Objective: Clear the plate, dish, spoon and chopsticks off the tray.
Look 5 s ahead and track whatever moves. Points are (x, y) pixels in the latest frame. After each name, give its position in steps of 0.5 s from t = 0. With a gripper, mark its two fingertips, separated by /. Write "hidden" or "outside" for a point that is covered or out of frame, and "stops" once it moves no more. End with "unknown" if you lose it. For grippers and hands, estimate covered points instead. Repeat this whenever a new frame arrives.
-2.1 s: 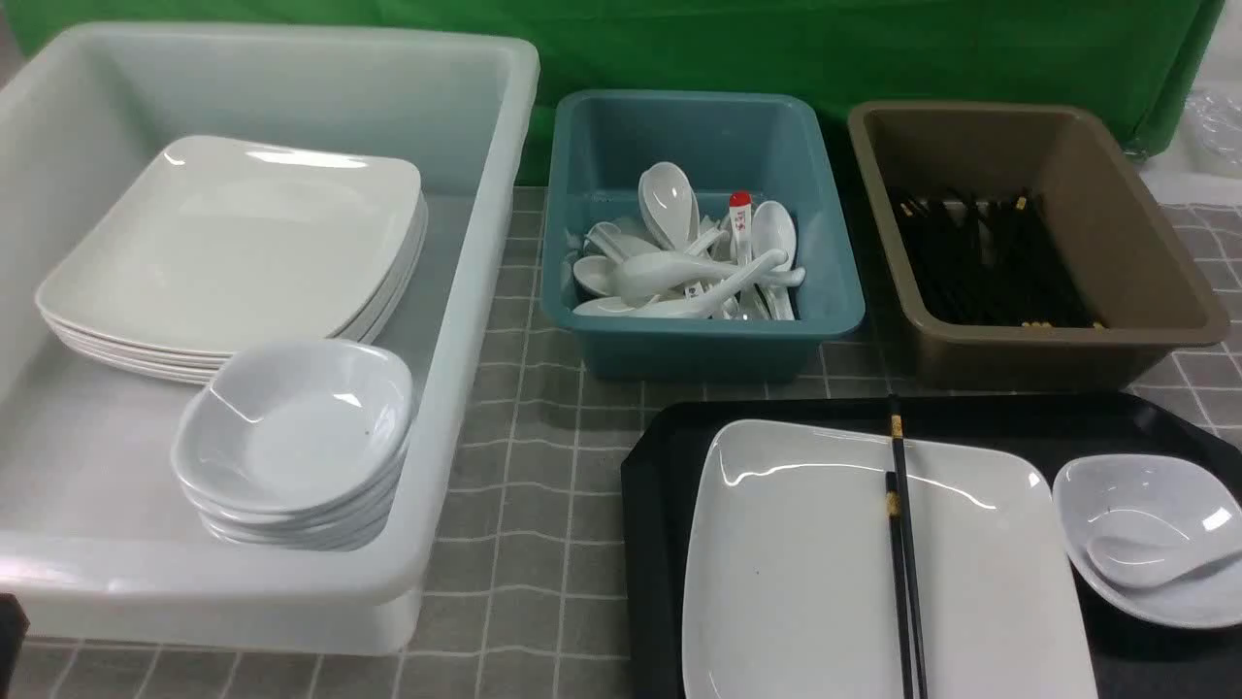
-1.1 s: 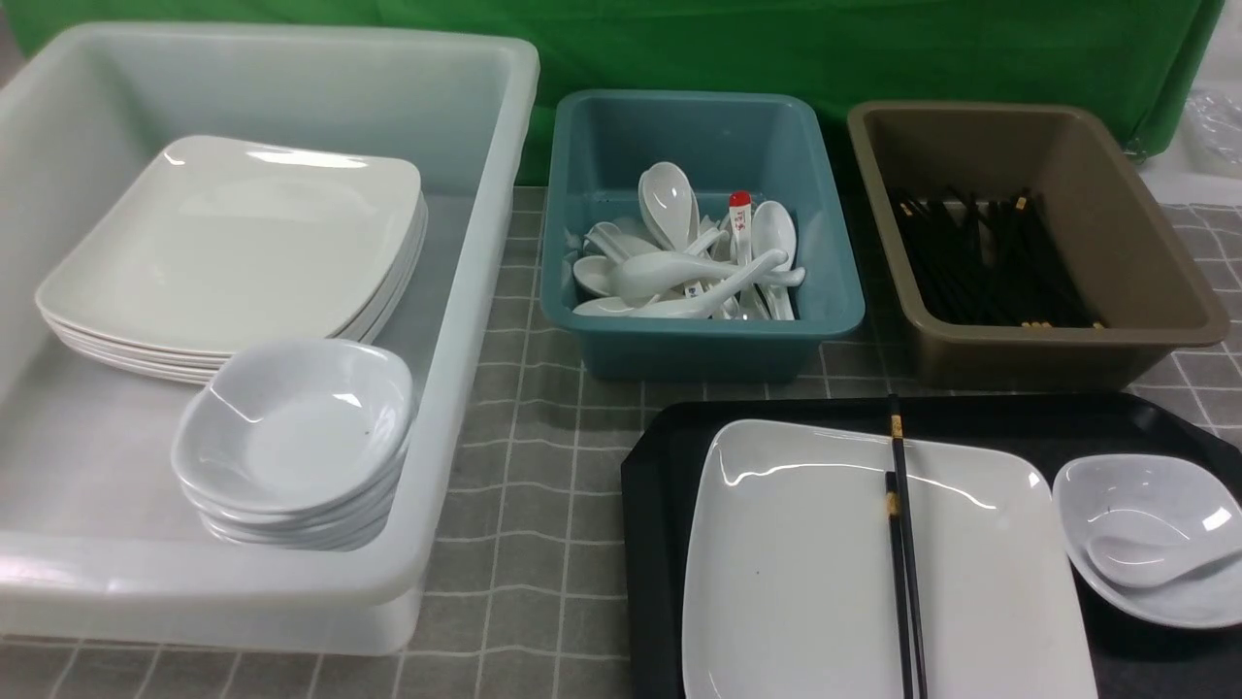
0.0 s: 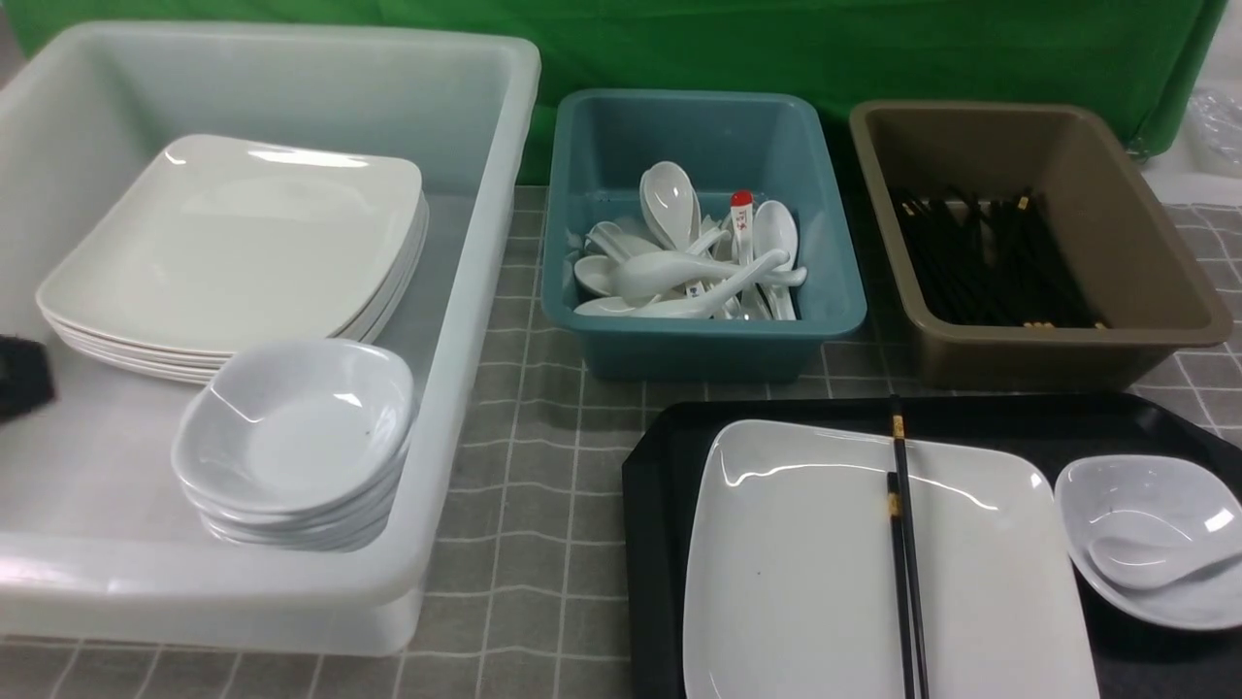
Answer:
pair of black chopsticks: (906, 559) (906, 559) (906, 559) (906, 559) (906, 559) (906, 559) (906, 559) (884, 566) (883, 558) (936, 469) (1009, 334)
robot's left gripper: outside (401, 476)/(401, 476) (622, 490)/(622, 490) (576, 524)/(576, 524) (639, 486)/(640, 486) (890, 492)/(902, 497) (875, 519)/(956, 551) (900, 532)/(920, 542) (909, 520)/(915, 523) (967, 499)/(974, 502) (1060, 265)/(1068, 266)
robot's right gripper: outside outside (1019, 469)/(1041, 465) (1211, 437)/outside (1119, 452)/(1190, 474) outside outside stops

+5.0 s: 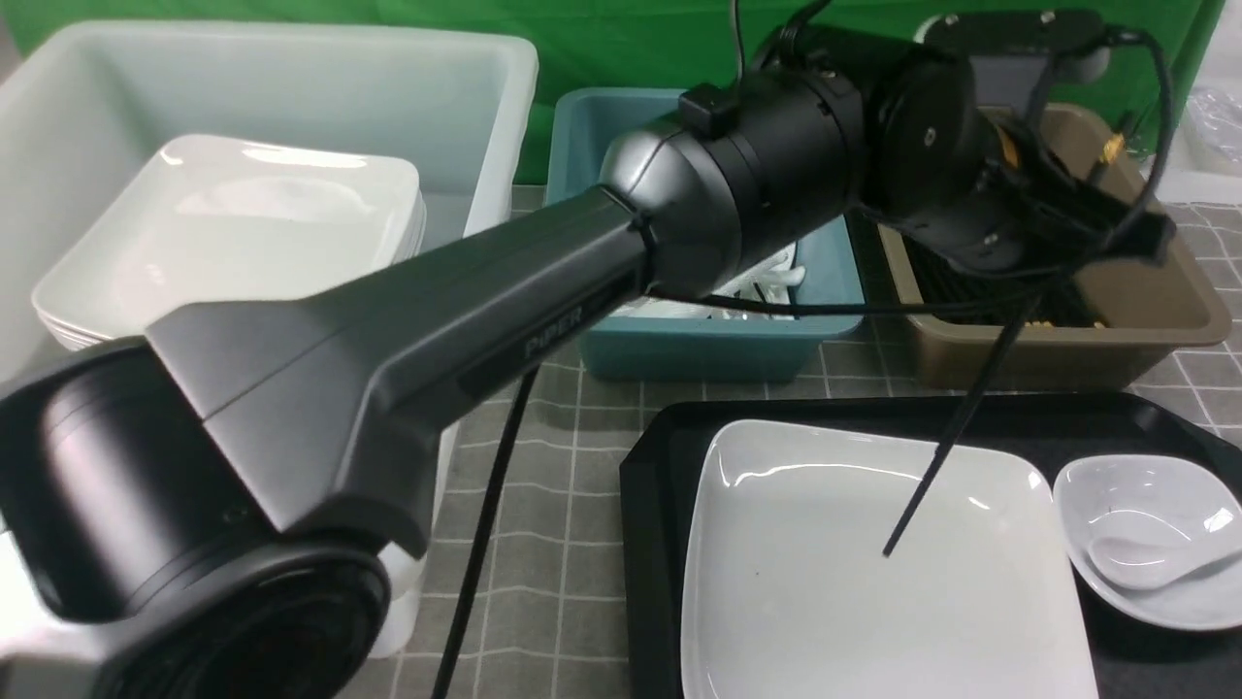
pair of black chopsticks: (1009, 334) (1025, 194) (1017, 165) (1010, 167) (1003, 169) (1000, 184) (1013, 249) (1013, 262) stops
white soup spoon: (1161, 557) (1161, 557) (1161, 557) (1161, 557) (1161, 557) (1161, 557) (1161, 557) (1161, 557) (1161, 557) (1164, 555) (1069, 413)
robot's left gripper: (1060, 265)/(1068, 266) (1069, 74)/(1077, 74) outside outside (1015, 21)/(1022, 22) (1007, 58)/(1021, 61) (971, 100)/(1024, 113) (869, 95)/(870, 96) (764, 117)/(765, 118) (633, 226)/(634, 227) (621, 207)/(622, 208)
robot's right gripper: outside outside outside outside outside outside outside outside (1165, 488)/outside (1116, 454)/(1203, 496) (1127, 457)/(1158, 475)

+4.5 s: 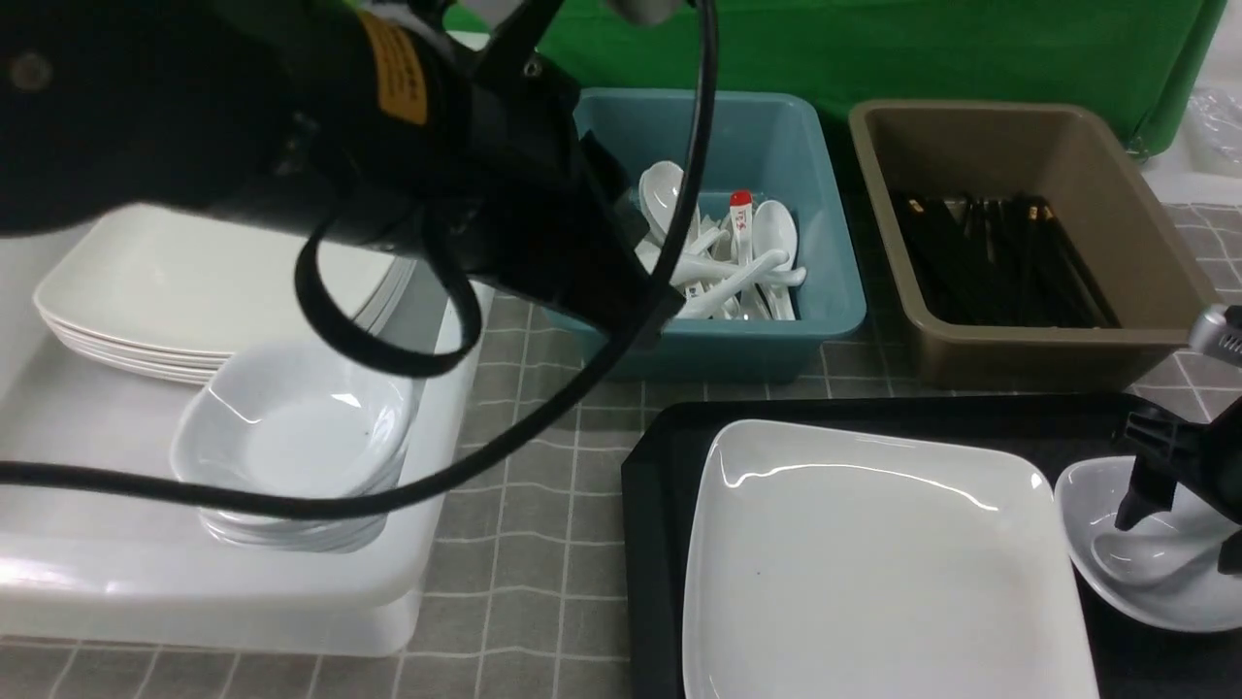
white soup spoon: (1164, 555) (1069, 413) (974, 271) (879, 128) (768, 248) (752, 271) (757, 270) (757, 270) (757, 270) (757, 270) hidden
small white dish: (1157, 544) (1155, 543) (1153, 542) (1151, 542) (1151, 542) (1151, 542) (1151, 542) (1174, 531) (1212, 514) (1030, 339) (534, 314)
large white square plate: (881, 577) (881, 577) (881, 577) (881, 577) (881, 577) (881, 577) (881, 577) (891, 574) (907, 569) stops
robot's left gripper: (633, 226)/(634, 227) (621, 207)/(622, 208) (612, 203)/(613, 203) (377, 148)/(378, 148) (436, 315)/(437, 315) (495, 347)/(495, 348) (545, 377)/(546, 378) (544, 377)/(545, 377) (545, 370)/(546, 371) (425, 313)/(426, 313) (7, 193)/(8, 192)
robot's right gripper: (1116, 454)/(1203, 496) (1127, 457)/(1158, 475) (1197, 377)/(1206, 381) (935, 65)/(943, 69) (746, 87)/(791, 104) (1133, 170)/(1138, 169) (1083, 556)/(1161, 514) (1068, 575)/(1131, 525) (1108, 538)/(1129, 522) (1034, 255)/(1043, 251) (321, 183)/(332, 175)

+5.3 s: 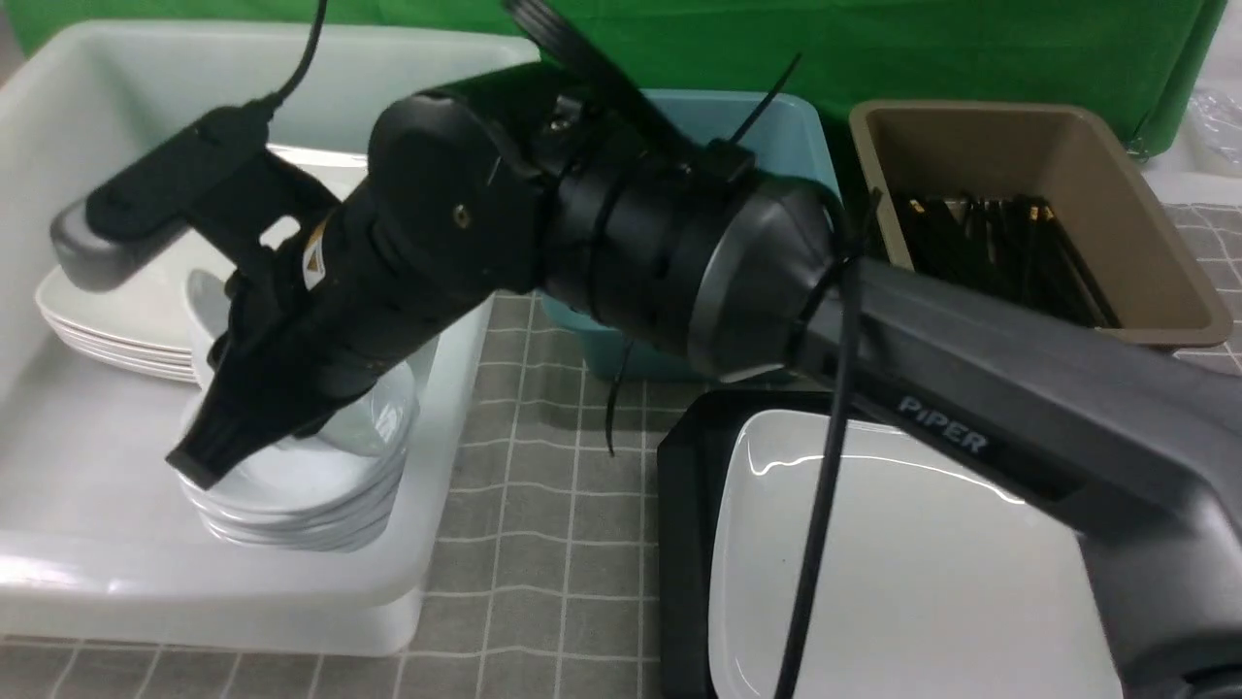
small white dish: (291, 369) (287, 412) stops
large white square plate: (908, 569) (908, 569) (908, 569) (908, 570) (908, 571) (908, 573) (919, 562) (931, 550) (936, 539) (932, 528) (925, 514)
robot's left gripper: outside outside (278, 234)/(279, 234) (656, 435)/(656, 435) (762, 409)/(791, 426) (741, 444)/(797, 476) (779, 464)/(807, 476) (816, 403)/(827, 408) (835, 357)/(840, 359) (839, 345)/(843, 347) (839, 324)/(843, 326)
robot's right gripper: (191, 303)/(202, 294) (154, 350)/(244, 277) (578, 21)/(586, 15) (1164, 358)/(1168, 357) (1232, 531)/(1236, 530) (1228, 529)/(1233, 527) (1220, 512)/(1224, 510) (1220, 511)/(1225, 509) (1210, 491)/(1216, 489) (1208, 490)/(1216, 487) (1203, 480)/(1211, 477)

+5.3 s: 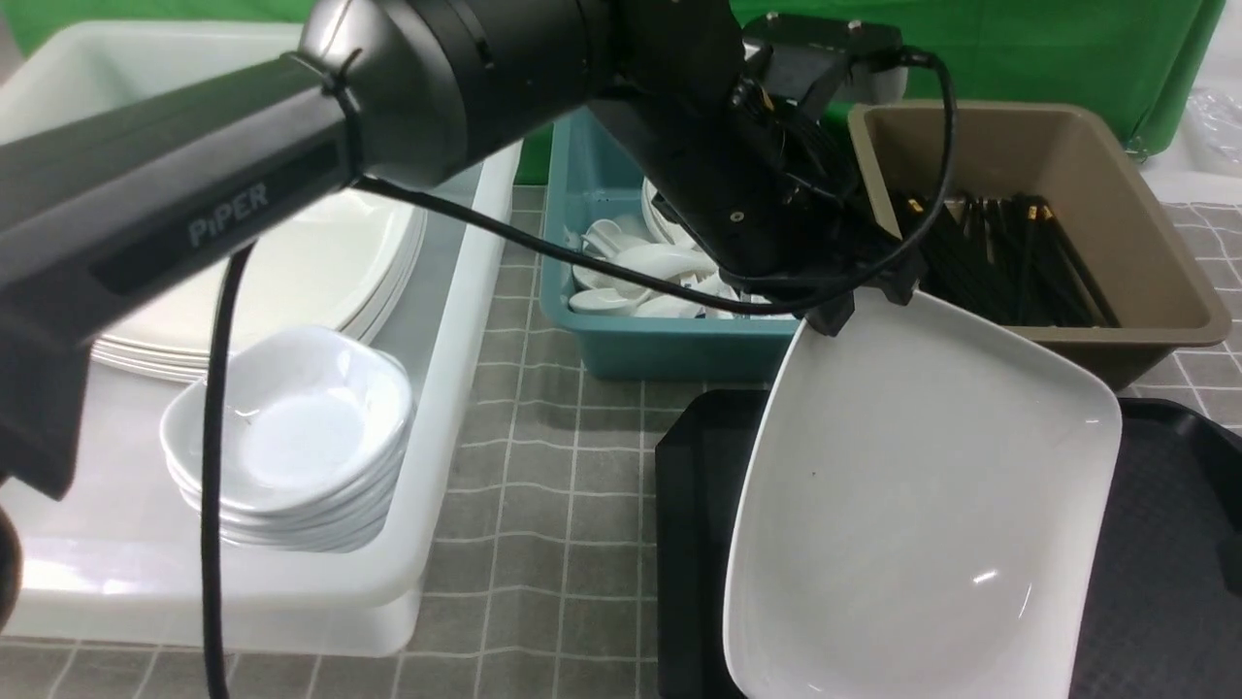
large white square plate: (920, 505) (910, 486) (842, 329) (647, 212) (395, 184) (246, 204) (232, 238) (221, 237) stops
robot's left gripper: (840, 310)/(844, 312) (839, 283)/(843, 285) (813, 184)/(817, 186) outside (13, 69)/(16, 66) (49, 185)/(61, 175) outside/(34, 137) outside (469, 274)/(470, 274) (212, 335)/(212, 335) (244, 372)/(245, 372)
robot's right gripper: (1198, 471)/(1208, 468) (1194, 466)/(1204, 463) (1208, 406)/(1219, 403) (1039, 315)/(1043, 313) (977, 304)/(981, 302) (978, 305)/(981, 303) (984, 301)/(987, 300) outside outside outside outside

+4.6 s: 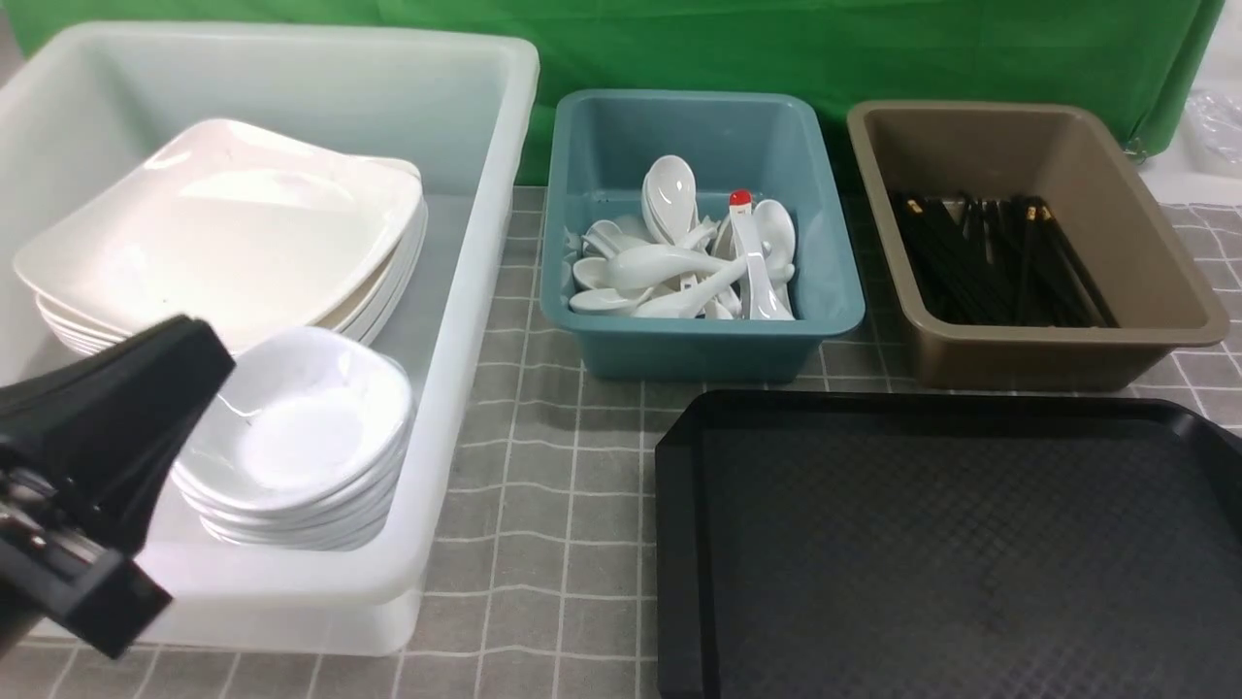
robot's left gripper: (206, 335)/(206, 335) (249, 374)/(249, 375) (100, 485)/(101, 485) (14, 612)/(15, 612) stops

